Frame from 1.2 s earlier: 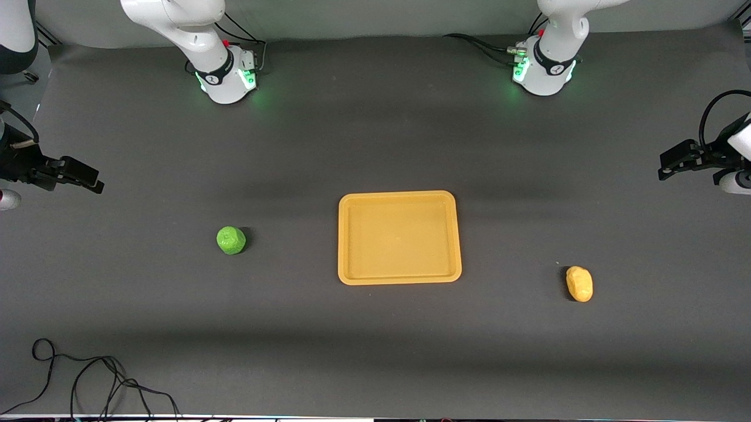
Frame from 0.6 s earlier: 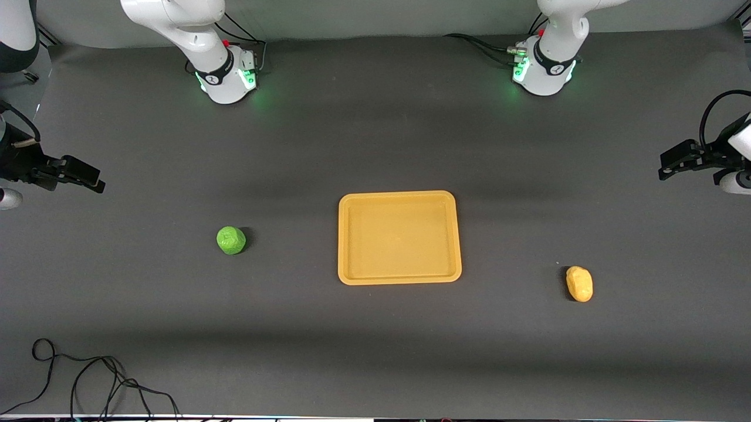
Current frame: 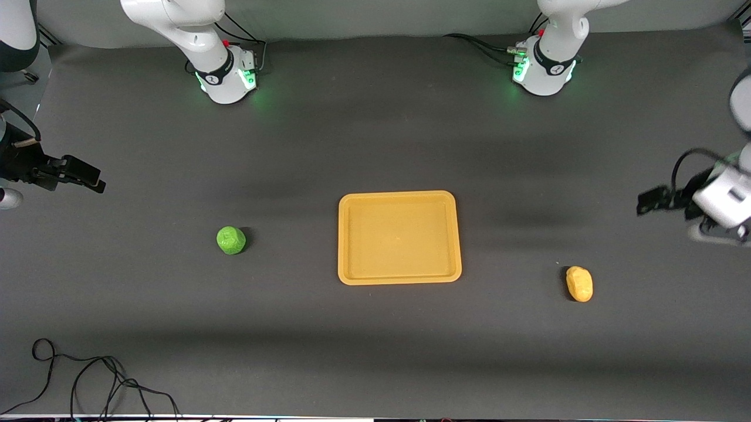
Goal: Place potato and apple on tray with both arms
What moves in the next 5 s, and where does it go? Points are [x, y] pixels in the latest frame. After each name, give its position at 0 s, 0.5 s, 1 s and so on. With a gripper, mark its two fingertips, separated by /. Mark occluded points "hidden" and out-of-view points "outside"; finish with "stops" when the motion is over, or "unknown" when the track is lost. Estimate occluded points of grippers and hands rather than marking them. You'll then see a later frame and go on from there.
green apple: [231, 240] [231, 240] [231, 240] [231, 240] [231, 240] [231, 240] [226, 241] [194, 232] [175, 204] [250, 196] [325, 189]
yellow potato: [578, 284] [578, 284] [578, 284] [573, 281] [559, 274] hidden hidden hidden hidden hidden [439, 230]
robot's left gripper: [641, 211]/[685, 215] [613, 253]/[651, 257] [575, 271]/[608, 277] [571, 279]/[591, 282] [558, 274]/[580, 274] [475, 235]/[497, 234] [430, 224]/[450, 224] [428, 227]/[447, 227] [428, 228]/[453, 228] [500, 245]/[539, 244] [616, 203]/[664, 208]
robot's right gripper: [58, 187]/[102, 189] [87, 188]/[132, 187] [138, 196]/[179, 195] [179, 220]/[213, 219] [206, 241]/[236, 240] [213, 246]/[242, 245] [218, 245]/[239, 245] [182, 237]/[207, 237] [139, 208]/[169, 208] [149, 213]/[179, 212] [301, 196]/[331, 199]

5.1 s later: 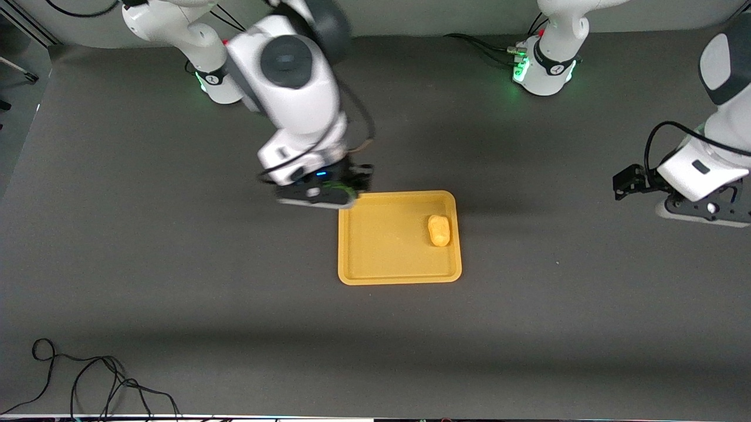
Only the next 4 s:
green apple: [337, 188] hidden hidden hidden hidden [392, 237] stops
robot's left gripper: [619, 197]/[667, 202] [631, 186]/[682, 193] [647, 190]/[696, 194] [662, 180]/[712, 182] [662, 175]/[714, 178] [659, 175]/[710, 179] [661, 179]/[712, 183] [657, 182]/[707, 186] [656, 183]/[706, 187]
robot's right gripper: [325, 192]/[354, 195] [382, 219]/[407, 221] [386, 236]/[408, 238] [381, 237]/[404, 239] [374, 230]/[408, 234] [294, 195]/[339, 201] [124, 190]/[172, 192] [48, 182]/[96, 184] [44, 182]/[90, 184]

